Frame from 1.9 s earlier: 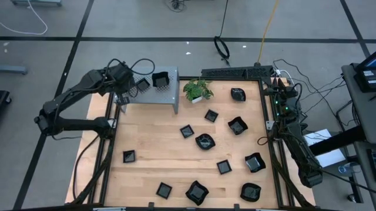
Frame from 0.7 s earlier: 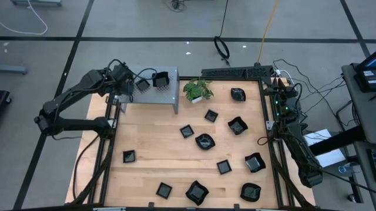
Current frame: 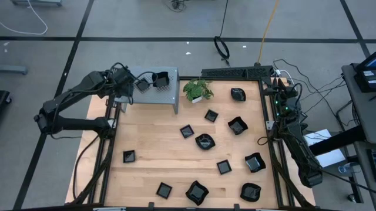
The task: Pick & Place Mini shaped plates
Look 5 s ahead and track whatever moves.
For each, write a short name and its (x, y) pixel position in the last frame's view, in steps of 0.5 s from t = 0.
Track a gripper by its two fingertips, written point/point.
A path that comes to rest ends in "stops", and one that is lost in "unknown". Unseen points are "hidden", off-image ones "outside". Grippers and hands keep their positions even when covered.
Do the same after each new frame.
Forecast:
robot's left gripper: (121, 86)/(120, 89) (144, 87)/(146, 90) (159, 98)/(161, 101) (179, 125)/(181, 127) (175, 154)/(177, 156) (157, 177)/(159, 178) (159, 182)/(162, 183) (160, 183)/(163, 184) (159, 184)/(162, 185) (157, 189)/(162, 190) (158, 186)/(165, 188)

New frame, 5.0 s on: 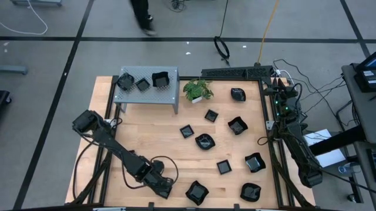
small black square dish: (164, 190) (165, 190) (169, 188) (172, 155) (171, 124) (165, 101) (150, 91) (144, 87) stops
robot's left gripper: (158, 186)/(165, 188) (160, 190)/(163, 191) (164, 189)/(164, 189) (167, 160)/(167, 160) (168, 116)/(168, 116) (163, 98)/(163, 98) (145, 88)/(145, 88) (133, 82)/(133, 82) (135, 82)/(135, 82) (137, 81)/(138, 81) (139, 82)/(139, 82)

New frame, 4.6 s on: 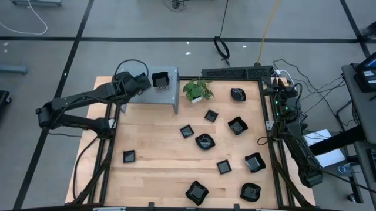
small black square dish: (129, 156) (129, 156) (129, 156) (129, 156) (129, 156) (129, 156) (129, 156) (128, 156) hidden (147, 113) hidden
robot's left gripper: (138, 81)/(138, 81) (139, 83)/(139, 83) (138, 83)/(141, 82) (138, 83)/(143, 82) (153, 126)/(157, 127) (141, 153)/(146, 155) (129, 154)/(135, 154) (128, 153)/(132, 153) (139, 152)/(139, 152) (163, 123)/(163, 123) (172, 99)/(172, 99)

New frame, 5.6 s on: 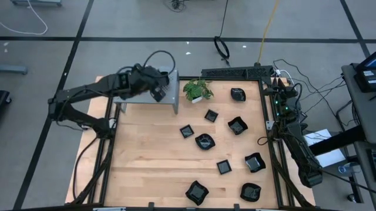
robot's left gripper: (159, 78)/(160, 79) (144, 77)/(144, 77) (145, 82)/(145, 82) (144, 82)/(145, 84) (148, 76)/(153, 82) (166, 77)/(170, 83) (176, 87)/(180, 92) (183, 94)/(185, 100) (183, 102)/(185, 109) (182, 98)/(184, 106) (182, 98)/(184, 106)
robot's right gripper: (274, 80)/(277, 80) (274, 80)/(277, 80) (274, 80)/(277, 80) (274, 80)/(277, 80) (274, 80)/(277, 80) (274, 80)/(277, 80) (274, 80)/(277, 80) (274, 80)/(277, 80) (264, 81)/(266, 81) (249, 92)/(249, 92) (253, 98)/(252, 96)

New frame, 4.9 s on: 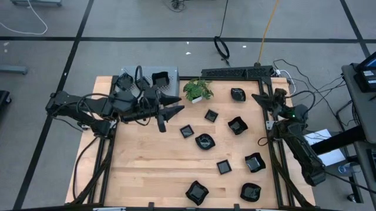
robot's left gripper: (182, 98)/(184, 106) (182, 96)/(184, 103) (181, 87)/(184, 93) (178, 75)/(183, 82) (169, 63)/(174, 69) (164, 63)/(169, 69) (172, 83)/(173, 88) (175, 107)/(175, 112) stops
robot's right gripper: (253, 96)/(252, 95) (255, 98)/(254, 95) (264, 86)/(263, 82) (260, 87)/(259, 83) (233, 97)/(232, 94) (225, 112)/(226, 109) (215, 131)/(214, 127) (210, 148)/(209, 144) (206, 147)/(205, 144) (207, 151)/(205, 147) (203, 147)/(202, 144)

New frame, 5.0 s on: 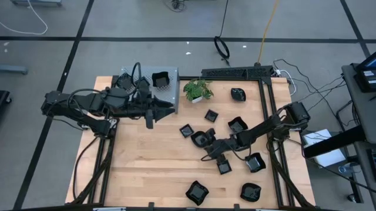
black leaf-shaped dish: (200, 139) (197, 143) (186, 145) (173, 146) (172, 144) (172, 144) (172, 144) (172, 144) (172, 146) (168, 132) (140, 93)
robot's left gripper: (174, 104)/(175, 109) (174, 104)/(175, 109) (174, 104)/(175, 109) (173, 111)/(174, 116) (161, 123)/(163, 130) (160, 139)/(161, 147) (167, 151)/(163, 157) (169, 144)/(164, 149) (165, 150)/(165, 150) (167, 138)/(167, 138) (142, 95)/(142, 95)
robot's right gripper: (203, 147)/(202, 144) (200, 147)/(200, 147) (182, 157)/(182, 157) (171, 153)/(171, 153) (173, 150)/(172, 145) (193, 117)/(195, 110) (223, 106)/(226, 100) (230, 109)/(232, 103) (228, 113)/(230, 107) (227, 114)/(229, 108) (225, 112)/(227, 106)

